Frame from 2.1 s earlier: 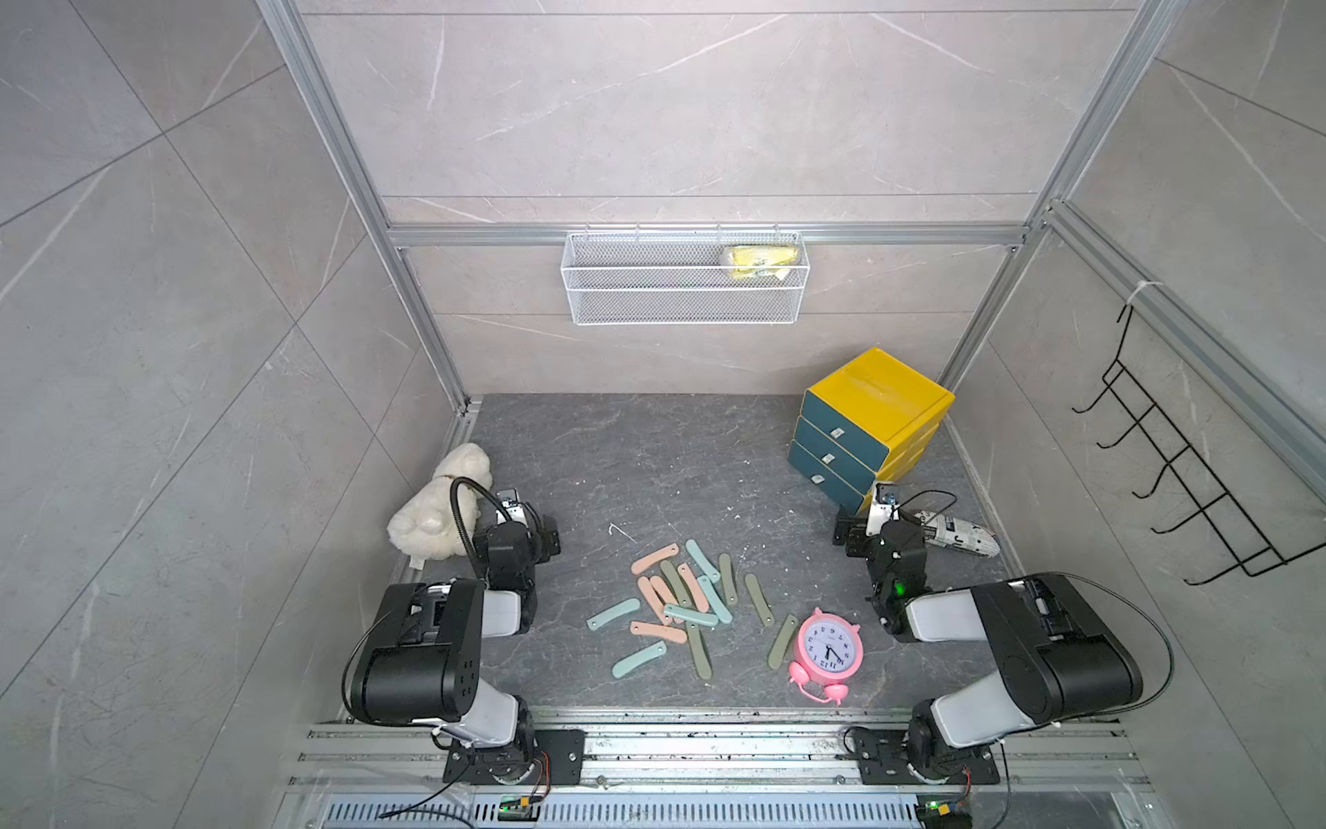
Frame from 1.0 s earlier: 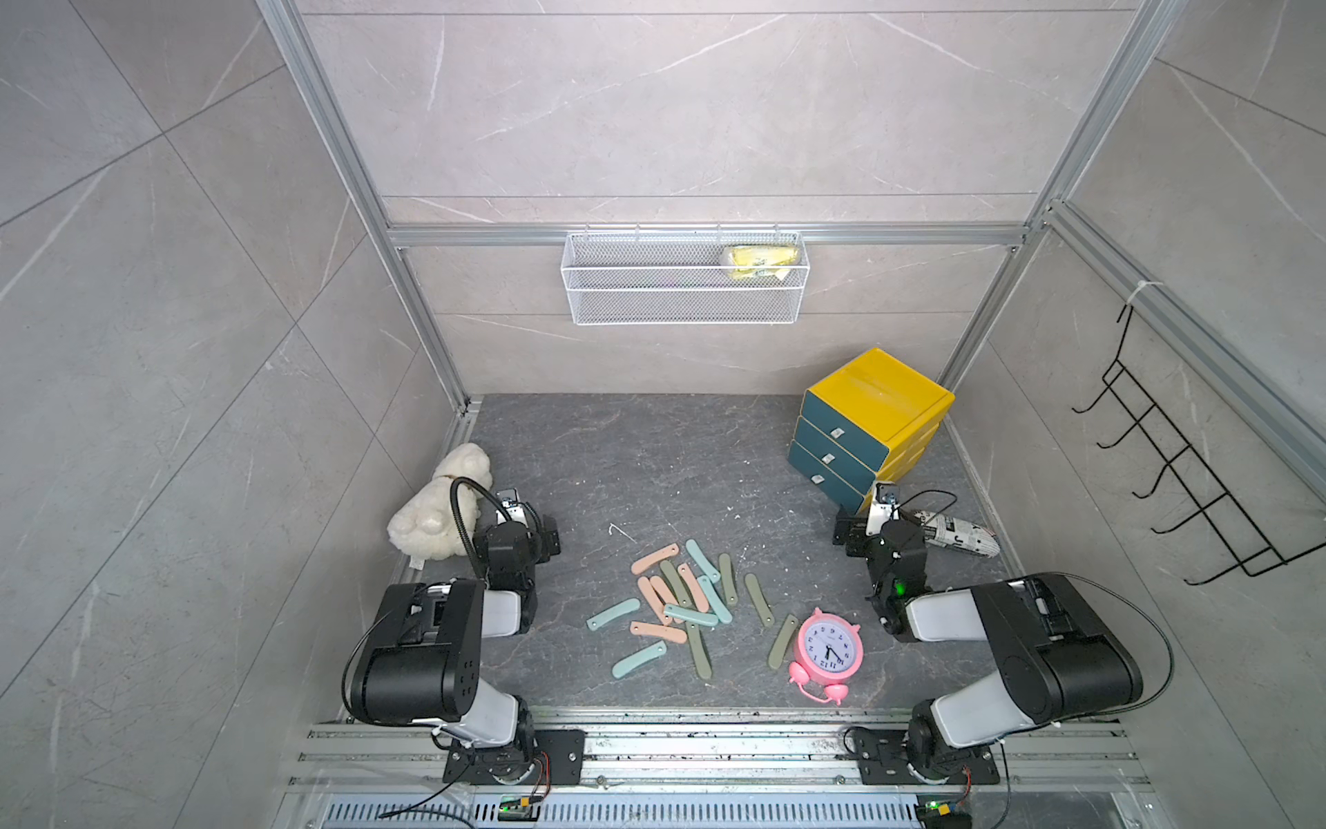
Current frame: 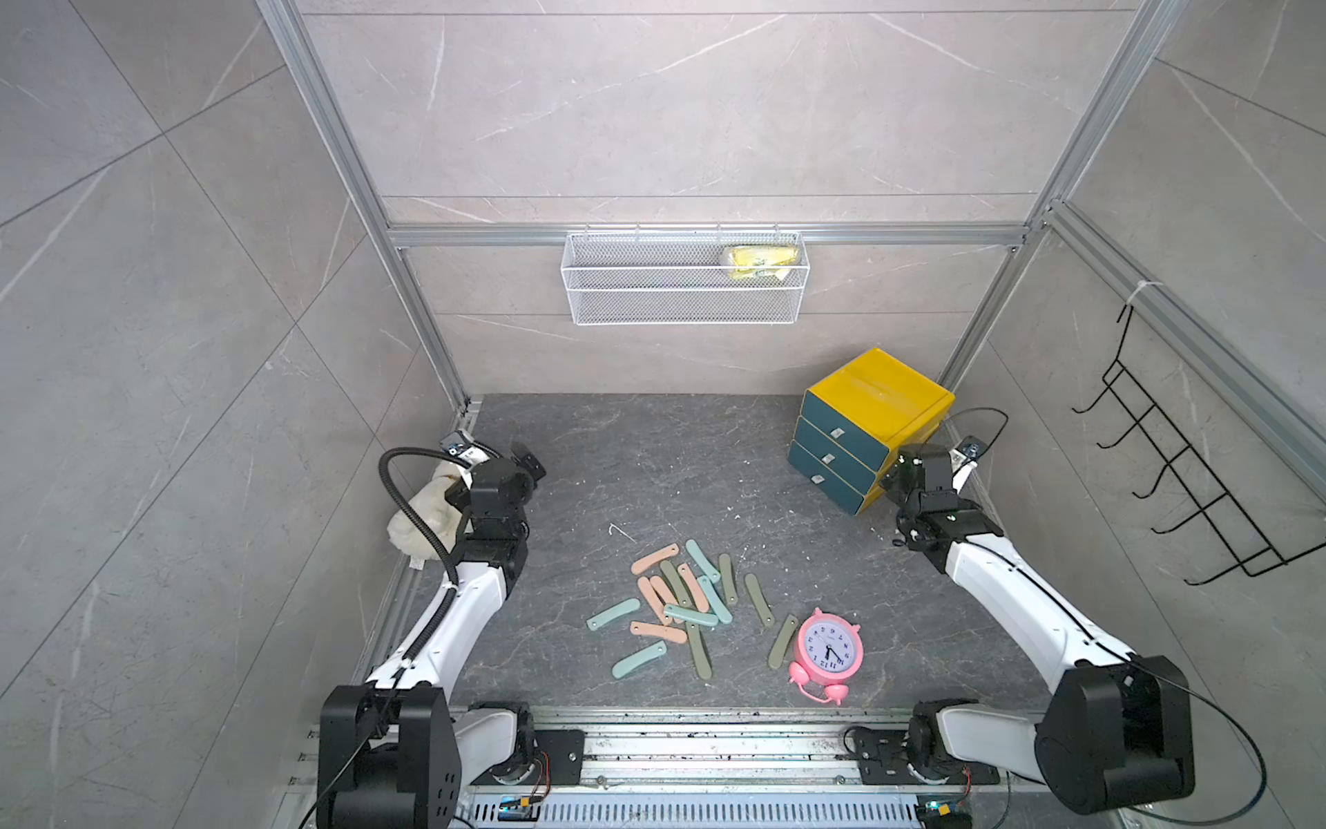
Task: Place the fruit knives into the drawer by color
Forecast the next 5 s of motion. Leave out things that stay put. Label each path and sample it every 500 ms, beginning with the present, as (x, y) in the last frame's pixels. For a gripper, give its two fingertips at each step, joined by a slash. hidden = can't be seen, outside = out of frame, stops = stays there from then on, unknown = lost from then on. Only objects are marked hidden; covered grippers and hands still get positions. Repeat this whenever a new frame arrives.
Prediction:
yellow cabinet with teal drawers: (870, 429) (870, 429) (870, 429) (870, 429) (866, 427) (844, 422) (773, 413) (730, 409) (696, 418) (677, 419) (662, 420)
teal drawer: (870, 412) (870, 412) (870, 412) (870, 412) (866, 411) (846, 406) (773, 402) (730, 398) (696, 406) (677, 409) (662, 410)
robot's left gripper: (467, 476)/(514, 444) (517, 457)/(550, 427) (607, 451)/(640, 430) (621, 456)/(652, 435) (634, 445)/(663, 426) (647, 441)/(673, 423) (657, 425)/(681, 406) (655, 402)/(674, 389) (632, 445)/(651, 429) (585, 464)/(614, 442) (573, 434)/(609, 413)
robot's right gripper: (907, 468)/(957, 501) (921, 427)/(961, 465) (930, 393)/(961, 431) (918, 399)/(948, 436) (928, 399)/(946, 439) (896, 382)/(912, 413) (809, 379)/(829, 400) (760, 380)/(781, 398) (712, 379)/(734, 395) (674, 372)/(696, 391) (702, 344)/(729, 367)

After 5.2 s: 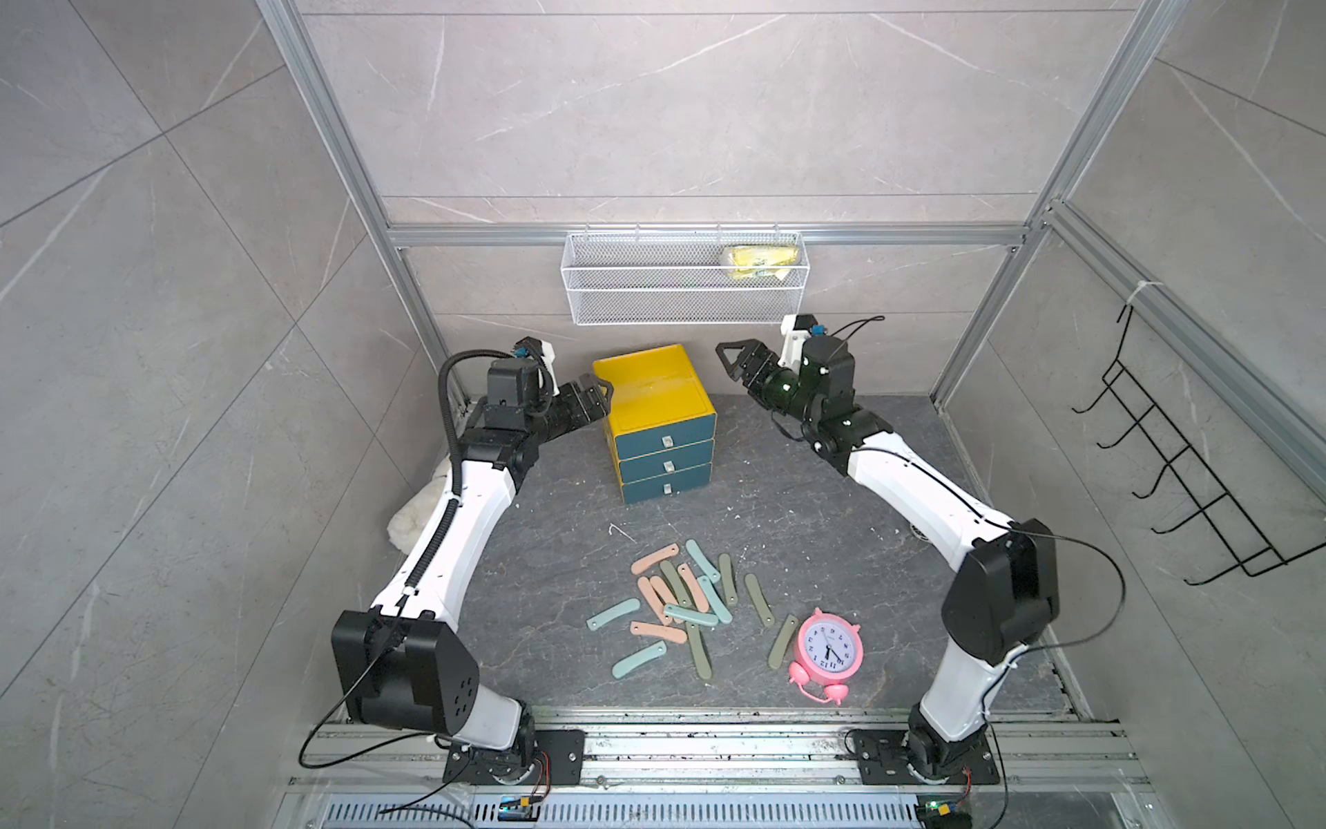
teal drawer: (657, 410) (657, 410) (657, 410) (659, 415) (662, 425) (668, 441) stops
robot's left gripper: (574, 406)/(613, 388) (585, 424)/(628, 414) (586, 426)/(629, 417) (587, 427)/(629, 418) (590, 423)/(631, 414) (592, 421)/(633, 412) (587, 421)/(632, 410) (567, 427)/(613, 412) (555, 473)/(599, 454) (552, 488)/(597, 468) (554, 492)/(599, 471)
robot's right gripper: (716, 349)/(739, 369) (659, 452)/(670, 467) (665, 440)/(669, 455) (667, 437)/(667, 440) (672, 454)/(673, 455) (678, 470)/(681, 480) (695, 486)/(705, 502) (716, 553)/(743, 554) (682, 663)/(712, 644) (688, 662)/(713, 642) (695, 654)/(707, 645)

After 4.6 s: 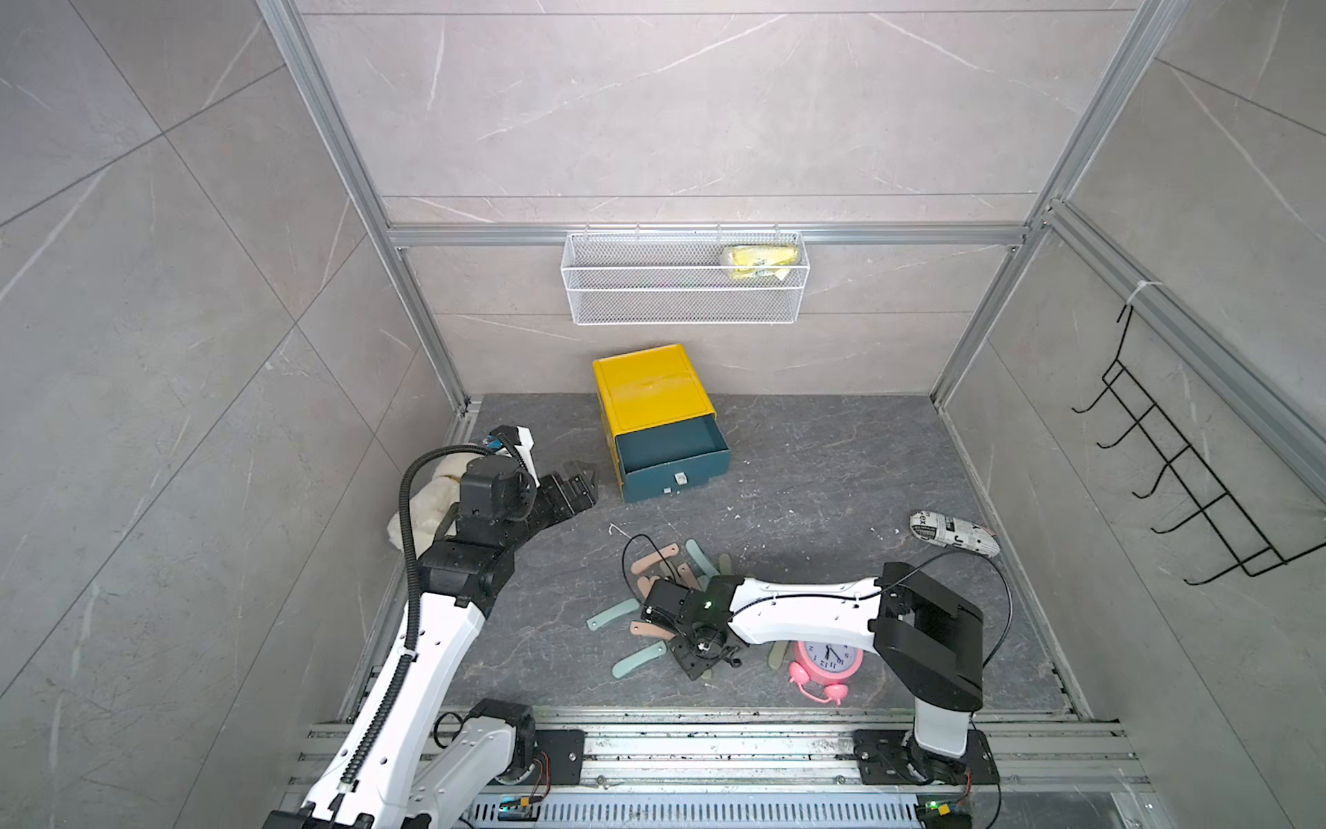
olive green fruit knife: (698, 651) (701, 649) (705, 634) (689, 518) (665, 412) (664, 438) (663, 453) stops
robot's left gripper: (552, 489)/(597, 469) (556, 493)/(600, 472) (568, 513)/(611, 493) (580, 528)/(622, 508) (598, 535)/(641, 518) (598, 536)/(641, 519) (625, 531)/(671, 522) (643, 550)/(691, 546) (635, 556)/(683, 552) stops
robot's right gripper: (689, 661)/(711, 642) (700, 652)/(712, 643) (703, 630)/(715, 622) (676, 535)/(688, 530) (659, 417)/(671, 416) (656, 435)/(680, 432) (688, 424)/(717, 423) (747, 546)/(779, 542) (748, 603)/(776, 597) (752, 600)/(768, 596) (754, 594)/(765, 591)

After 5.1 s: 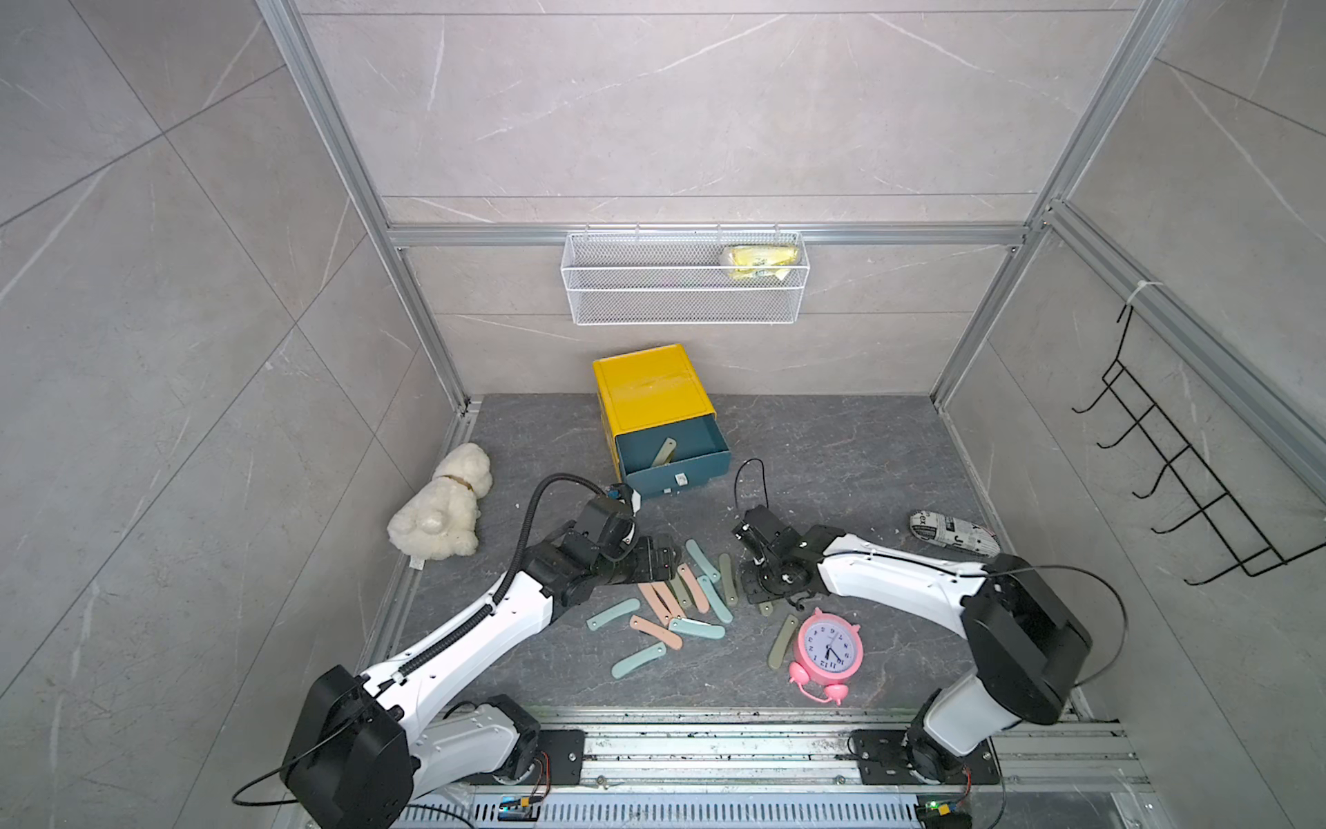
olive green fruit knife: (758, 589) (711, 458) (675, 433) (680, 452) stops
robot's left gripper: (632, 559)/(680, 554) (631, 557)/(679, 553) (629, 556)/(677, 552) (630, 557)/(679, 553) (673, 563)/(715, 564) (721, 587)/(759, 594) (723, 585)/(754, 592) (731, 583)/(757, 591) (735, 582)/(755, 592) (742, 584)/(754, 590) (744, 561)/(756, 567)
robot's right gripper: (753, 585)/(764, 582) (704, 461)/(716, 459) (668, 429)/(679, 427) (665, 437)/(690, 434) (743, 461)/(772, 461) (804, 510)/(834, 513) (814, 516)/(845, 519) (819, 516)/(851, 521) stops

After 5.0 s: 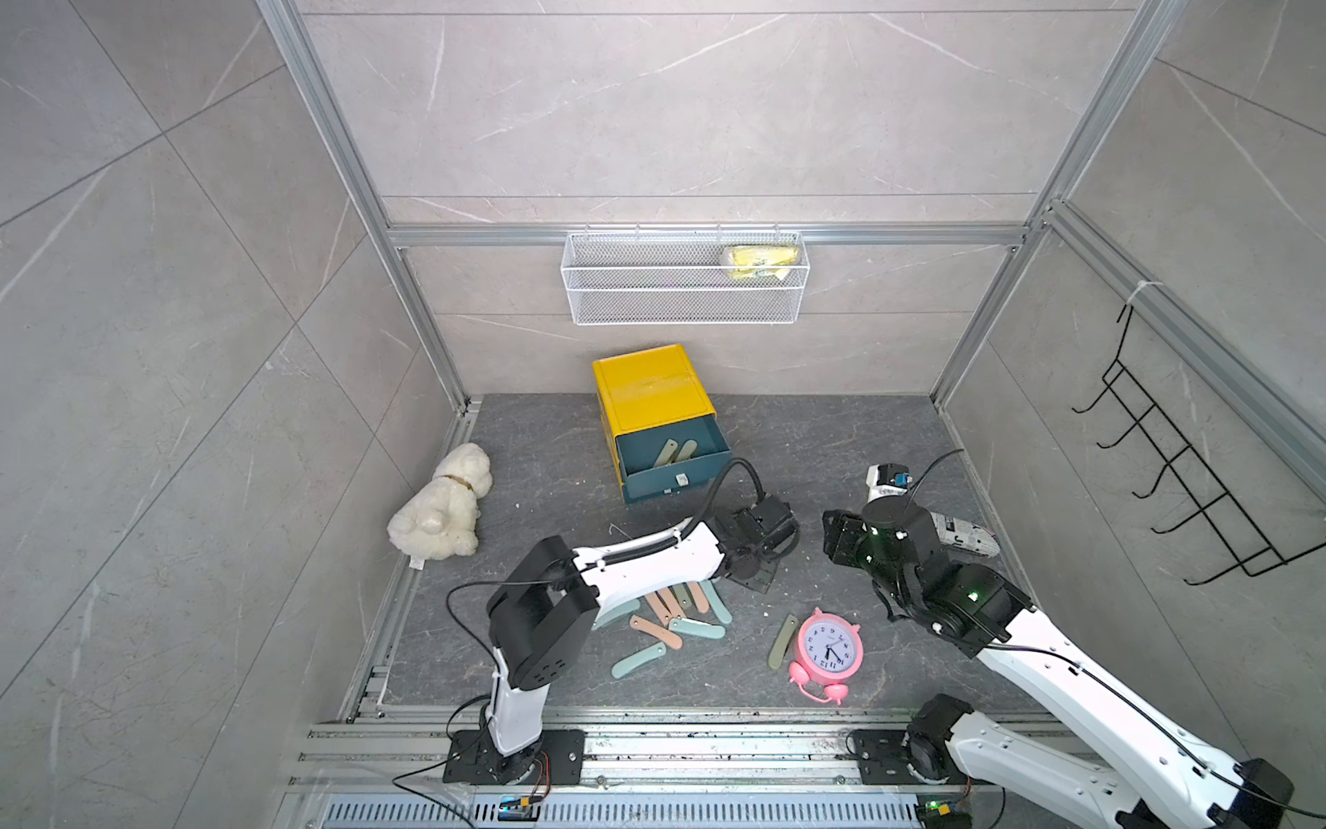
olive green fruit knife: (781, 642) (781, 642) (781, 642) (781, 642) hidden hidden (781, 642) (778, 642) (763, 613) (733, 526) (677, 425)
robot's left gripper: (743, 565)/(755, 570) (715, 496)/(729, 500) (660, 445)/(674, 447) (651, 433)/(689, 436) (628, 481)/(672, 481) (626, 500)/(669, 500) (631, 498)/(674, 498) (631, 499)/(674, 498) (627, 504)/(671, 503) (605, 534)/(656, 529) (603, 546)/(654, 539)
robot's right gripper: (825, 514)/(856, 520) (821, 515)/(852, 521) (814, 518)/(844, 524) (792, 535)/(822, 539) (753, 642)/(782, 638) (762, 663)/(795, 663) (768, 638)/(801, 640) (764, 641)/(787, 640) (762, 630)/(774, 628) (726, 525)/(738, 523) (668, 418)/(680, 416)

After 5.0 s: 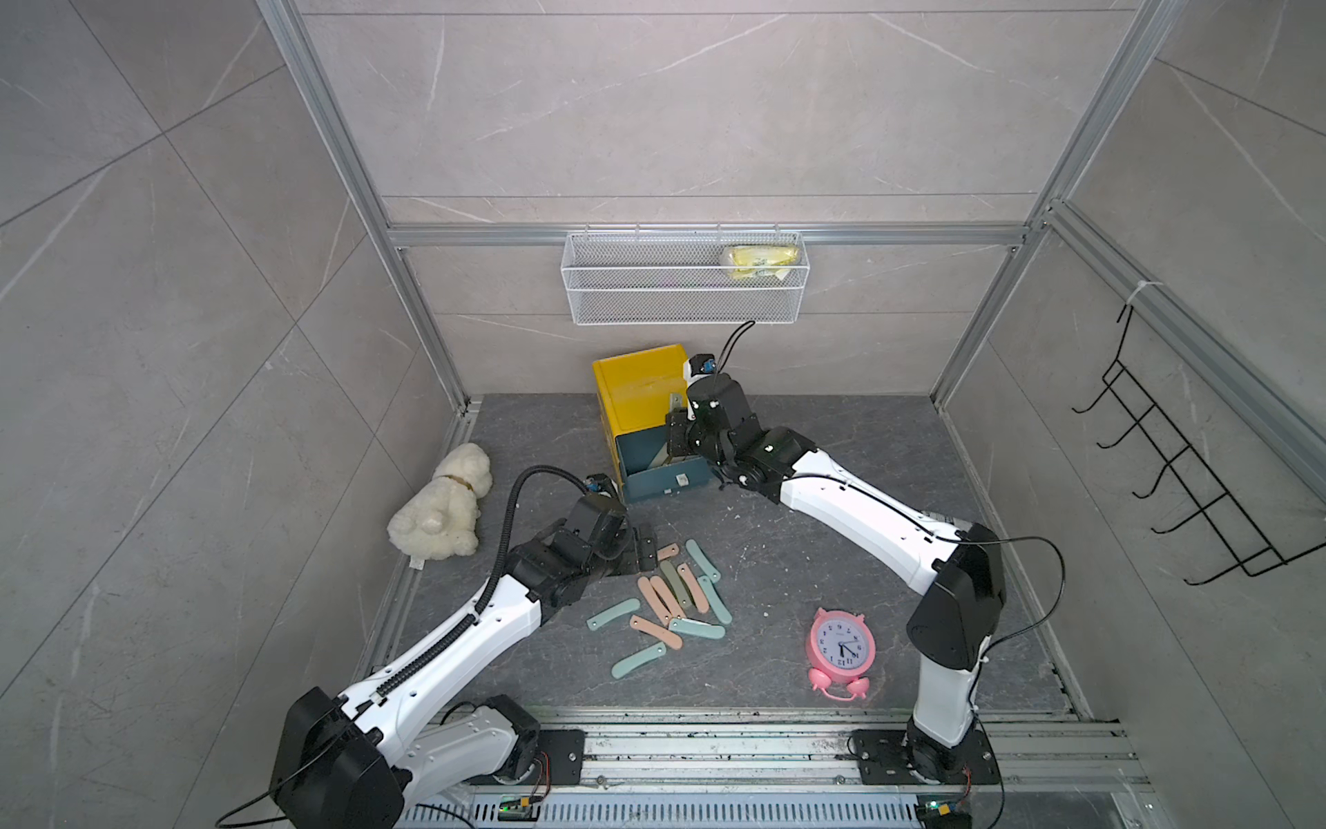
olive green fruit knife: (675, 584) (675, 584) (675, 584) (675, 584) (677, 584) (683, 585) (692, 587) (693, 576) (696, 555) hidden (680, 448)
robot's left gripper: (603, 546)/(654, 539) (606, 548)/(657, 542) (644, 567)/(682, 565) (661, 563)/(687, 561) (657, 565)/(678, 563) (670, 575)/(691, 576) (682, 579)/(698, 582) (691, 566)/(704, 569) (699, 529)/(711, 531) (699, 465)/(712, 467) (657, 418)/(669, 419)
robot's right gripper: (668, 418)/(680, 416) (661, 423)/(687, 421) (719, 452)/(745, 452) (761, 501)/(787, 503) (776, 503)/(802, 505) (784, 499)/(809, 501) stops

